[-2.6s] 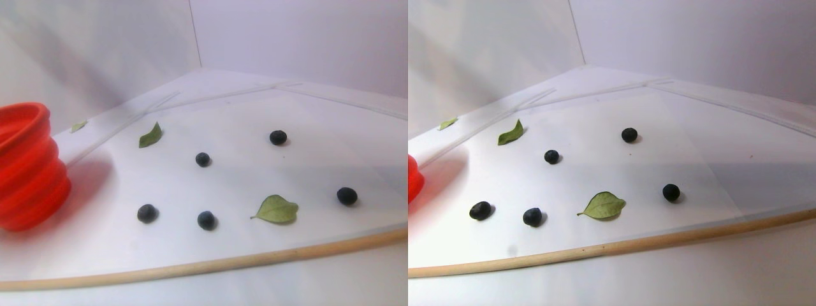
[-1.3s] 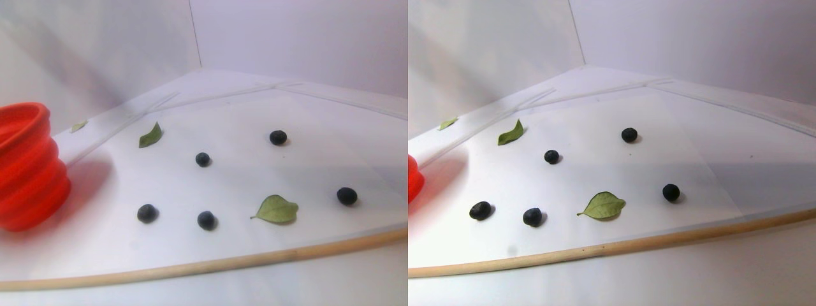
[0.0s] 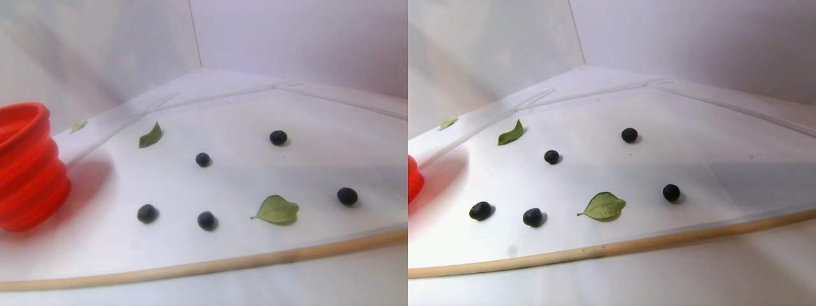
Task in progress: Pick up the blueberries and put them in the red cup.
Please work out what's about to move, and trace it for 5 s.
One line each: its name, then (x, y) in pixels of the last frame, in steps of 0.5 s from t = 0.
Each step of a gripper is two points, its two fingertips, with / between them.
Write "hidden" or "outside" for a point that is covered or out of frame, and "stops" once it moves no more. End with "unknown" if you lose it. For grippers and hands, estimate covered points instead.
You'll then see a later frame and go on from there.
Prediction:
black gripper with pink fingertips: outside outside (175, 6)/(217, 1) (174, 33)/(215, 29) (174, 71)/(214, 70) (177, 99)/(213, 99) (181, 119)/(215, 120) (184, 131)/(219, 132) (187, 143)/(222, 144) (187, 147)/(221, 148) (186, 149)/(219, 150)

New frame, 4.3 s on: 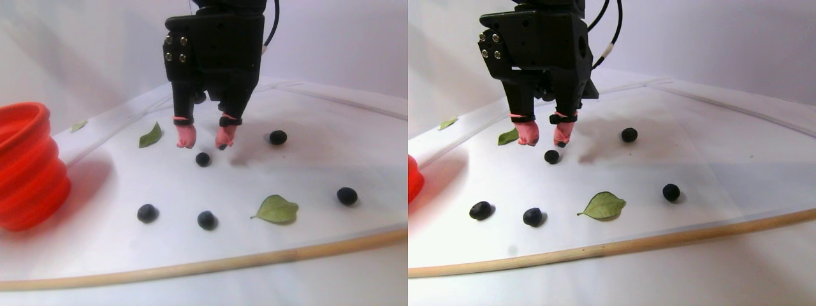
black gripper with pink fingertips: (187, 147)/(222, 148) (187, 147)/(221, 148) (184, 153)/(216, 154) (185, 161)/(218, 162) (187, 166)/(218, 167) (187, 166)/(218, 167) (189, 166)/(218, 167) (189, 166)/(218, 167) (190, 165)/(219, 166) (192, 164)/(220, 165) (187, 154)/(214, 155)

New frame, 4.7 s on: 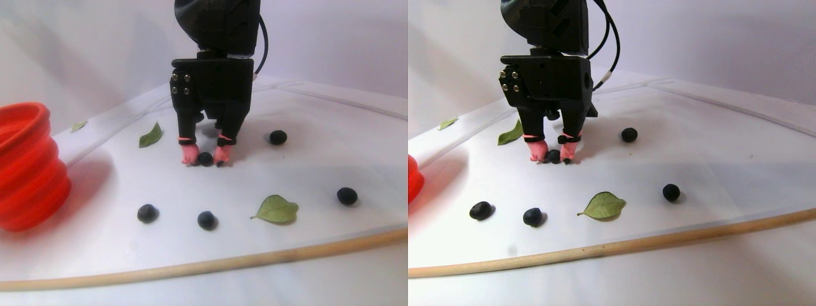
small blueberry: (205, 158) (196, 143) (187, 128) (177, 112) (137, 93) (97, 74) (52, 57) (15, 62) (3, 74) hidden hidden
black gripper with pink fingertips: (192, 163)/(221, 164) (184, 147)/(210, 149) (175, 132)/(200, 133) (166, 116)/(190, 117) (125, 98)/(150, 101) (84, 79)/(111, 84) (41, 62)/(68, 69) (7, 66)/(28, 73) (0, 87)/(8, 93) (5, 99)/(10, 106) (19, 93)/(36, 99)

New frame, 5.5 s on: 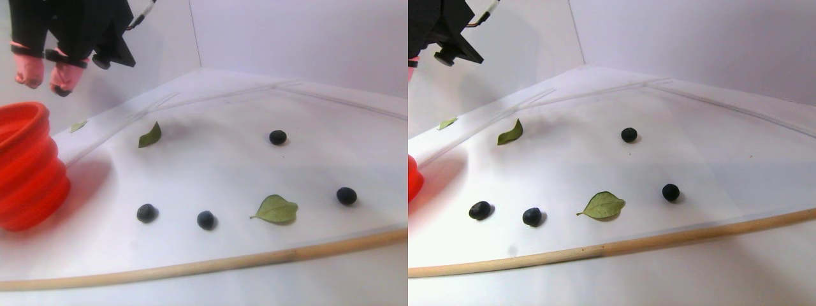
black gripper with pink fingertips: (32, 87)/(61, 93) (80, 78)/(111, 83) (136, 84)/(166, 85) (184, 88)/(214, 87) (218, 96)/(250, 93) (240, 106)/(273, 102) (254, 115)/(288, 110) (260, 133)/(294, 128) (261, 135)/(294, 130) stops

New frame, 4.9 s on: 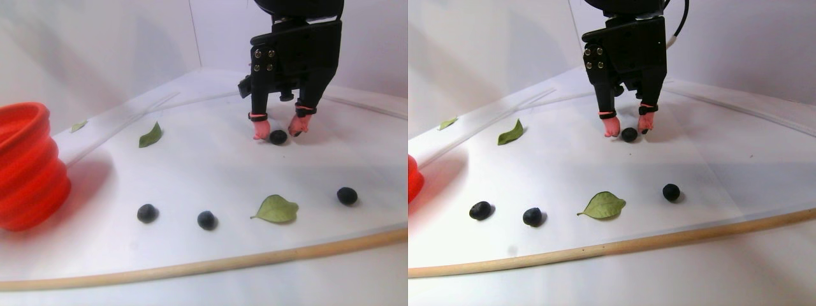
black gripper with pink fingertips: (261, 139)/(294, 135) (263, 144)/(296, 142) (261, 145)/(292, 142) (261, 145)/(292, 142) (259, 142)/(289, 138) (256, 139)/(286, 135) (254, 137)/(283, 134) (254, 140)/(284, 138) (254, 141)/(284, 138) (254, 139)/(283, 136) (249, 133)/(277, 130)

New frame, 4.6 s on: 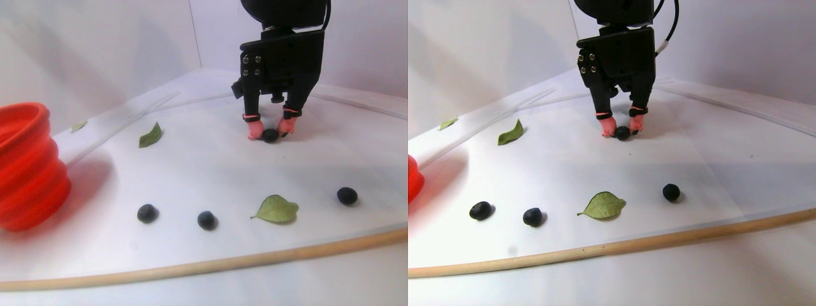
large blueberry: (270, 135) (262, 127) (252, 119) (226, 105) (194, 93) (158, 85) (120, 71) (80, 60) (49, 62) (24, 70) (3, 81)
black gripper with pink fingertips: (255, 139)/(283, 135) (247, 131)/(275, 128) (238, 123)/(265, 120) (212, 108)/(238, 108) (182, 95)/(207, 96) (147, 85)/(173, 88) (109, 72)/(136, 77) (69, 60)/(96, 66) (41, 62)/(65, 68) (17, 70)/(39, 77) (0, 80)/(16, 87)

